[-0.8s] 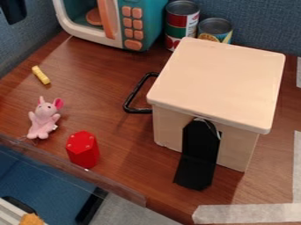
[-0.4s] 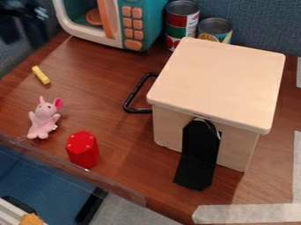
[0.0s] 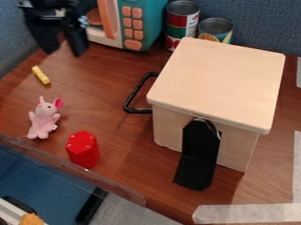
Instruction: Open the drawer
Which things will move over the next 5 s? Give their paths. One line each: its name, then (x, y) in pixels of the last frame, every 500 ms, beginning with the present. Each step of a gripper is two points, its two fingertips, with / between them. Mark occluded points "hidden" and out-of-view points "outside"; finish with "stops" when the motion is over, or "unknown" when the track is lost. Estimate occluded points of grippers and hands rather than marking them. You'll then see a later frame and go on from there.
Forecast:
wooden drawer with red front and black handle: (203, 103) (203, 103) (203, 103) (203, 103) (203, 103) (203, 103) (197, 101) (179, 97) (158, 92) (152, 91) (147, 89)
black robot gripper: (51, 54)/(79, 56) (81, 64)/(111, 64) (101, 78)/(132, 78) (115, 91)/(145, 93) (119, 103)/(149, 104) (124, 102)/(140, 103) (119, 97)/(127, 98) (99, 91)/(107, 92) (80, 83)/(88, 85) (75, 81)/(83, 83) (70, 79)/(78, 81)

